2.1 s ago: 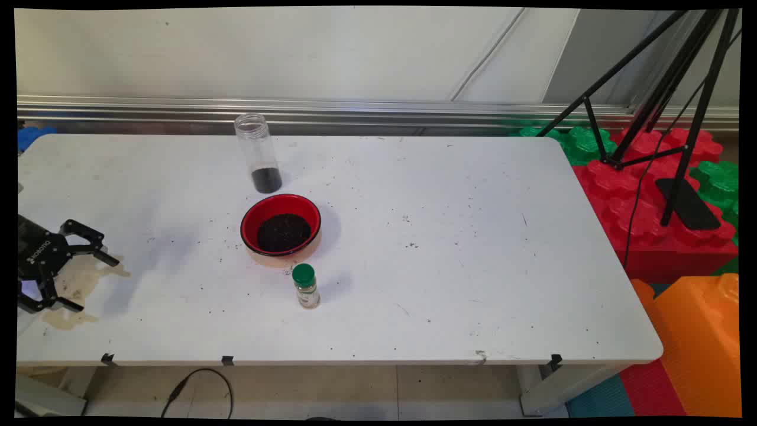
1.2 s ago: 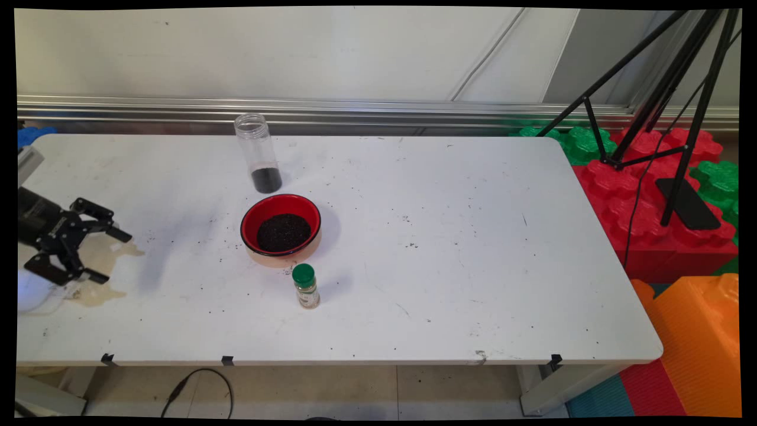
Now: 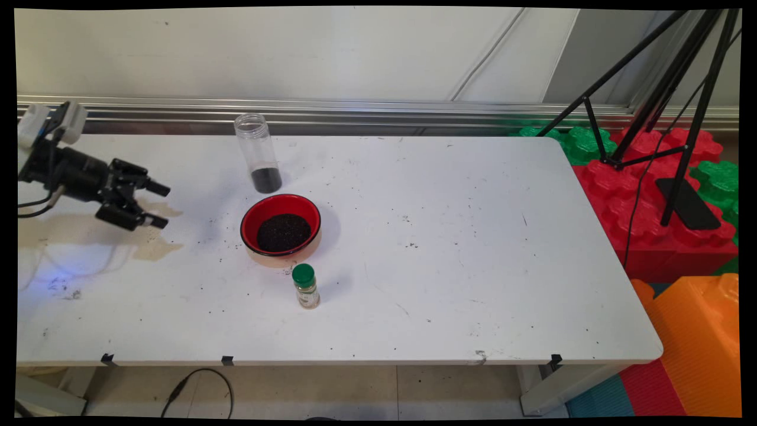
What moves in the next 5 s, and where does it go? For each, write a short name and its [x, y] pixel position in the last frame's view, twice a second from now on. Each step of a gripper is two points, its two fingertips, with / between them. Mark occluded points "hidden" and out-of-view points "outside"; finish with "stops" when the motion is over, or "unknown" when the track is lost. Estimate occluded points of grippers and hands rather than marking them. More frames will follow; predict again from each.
black robot gripper: [168, 192]/[166, 224] [189, 177]/[191, 207] [210, 163]/[216, 190] [227, 155]/[234, 182] [241, 149]/[250, 176] [254, 145]/[262, 172] [262, 143]/[271, 170] [267, 144]/[276, 168] [272, 144]/[280, 166] stops

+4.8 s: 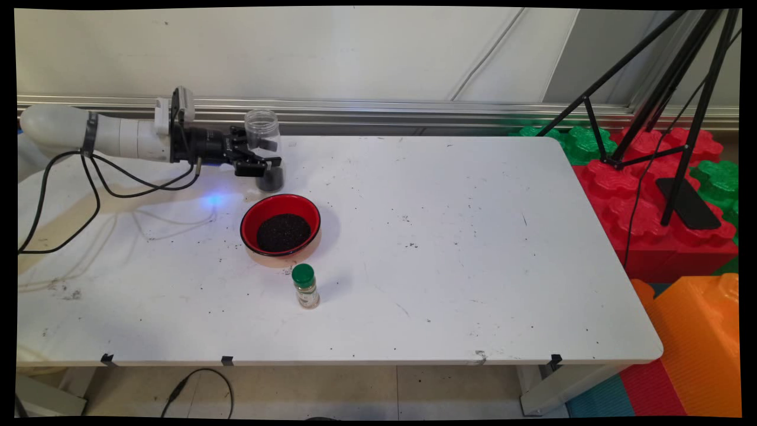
clear jar: [266, 151] [268, 146] [270, 136] [274, 127] [276, 123] [276, 125] [276, 129] [276, 136] [276, 140] stops
black robot gripper: [276, 147]/[282, 161] [277, 141]/[283, 158] [280, 129]/[286, 150] [283, 114]/[289, 141] [285, 109]/[290, 139] [287, 111]/[291, 143] [289, 116]/[290, 148] [291, 120]/[289, 151] [292, 126]/[288, 152] [294, 130]/[287, 153] [297, 134]/[289, 154]

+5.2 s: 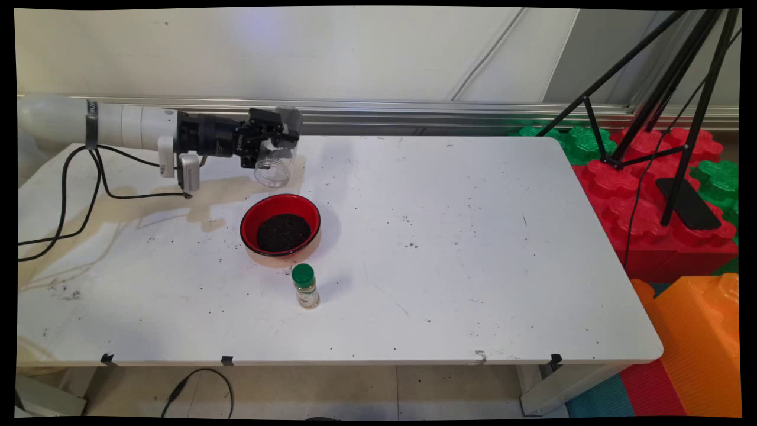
clear jar: [278, 147] [282, 147] [285, 147] [287, 148] [289, 148] [291, 149] [292, 150] [293, 151] [294, 153] stops
black robot gripper: [298, 136]/[290, 154] [301, 140]/[294, 154] [303, 142]/[297, 152] [305, 144]/[299, 151] [307, 146]/[302, 150] [308, 148]/[303, 150] [309, 150]/[304, 150] [310, 152]/[305, 150] [311, 155]/[306, 152] [312, 158]/[306, 155] [312, 161]/[306, 155]

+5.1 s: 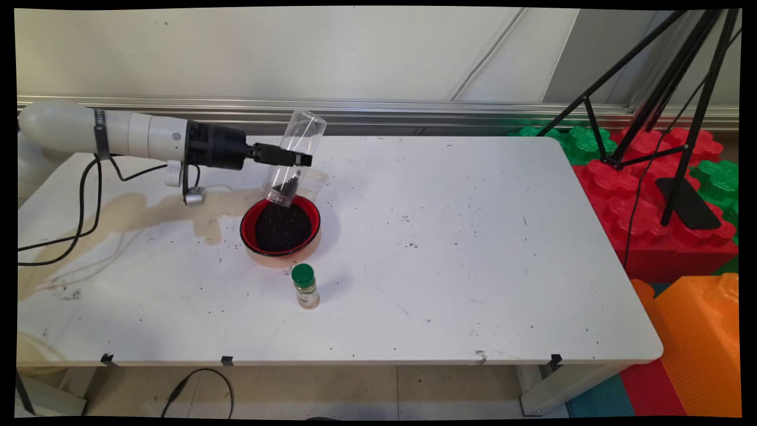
clear jar: [296, 159] [296, 158] [295, 157] [293, 153] [290, 147] [288, 141] [286, 134] [285, 127] [283, 123] [281, 119] [280, 116]
black robot gripper: [312, 161]/[306, 155] [312, 160]/[306, 154] [312, 159]/[306, 152] [310, 157]/[304, 148] [308, 154]/[302, 143] [306, 148]/[300, 137] [304, 141]/[299, 130] [303, 134]/[297, 124] [301, 129]/[296, 120] [300, 121]/[295, 118] [299, 114]/[294, 118]

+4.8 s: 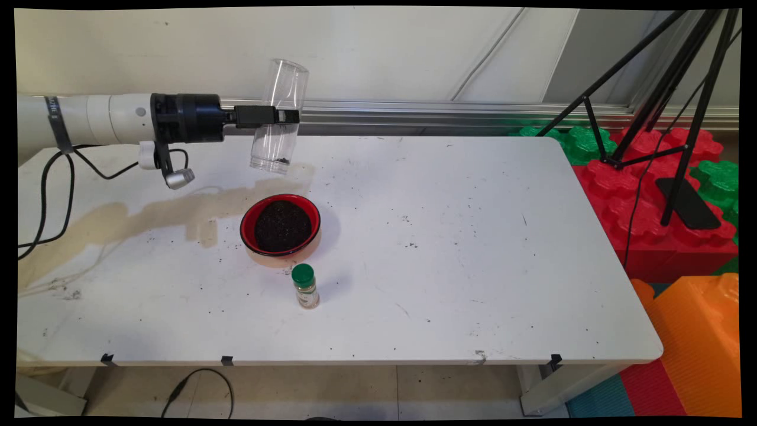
clear jar: [280, 116] [278, 116] [276, 116] [274, 117] [272, 120] [270, 123] [264, 126] [261, 125] [261, 122] [265, 117] [268, 116]
black robot gripper: [299, 116]/[295, 117] [298, 112]/[293, 119] [296, 107]/[292, 120] [294, 105]/[290, 123] [292, 105]/[287, 128] [289, 106]/[284, 134] [283, 109]/[281, 143] [278, 111]/[280, 144] [276, 110]/[281, 142] [278, 108]/[284, 138] [280, 108]/[286, 133]

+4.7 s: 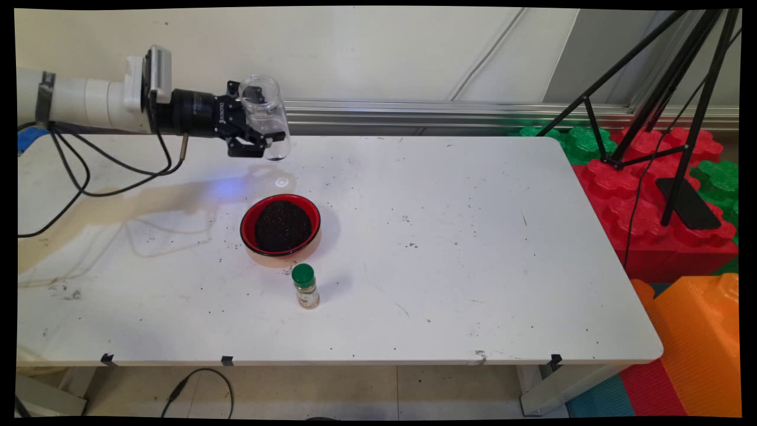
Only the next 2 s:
clear jar: [266, 116] [269, 115] [271, 115] [272, 122] [272, 134]
black robot gripper: [278, 108]/[285, 136] [280, 109]/[287, 132] [283, 110]/[289, 127] [283, 117]/[289, 131] [283, 128]/[289, 142]

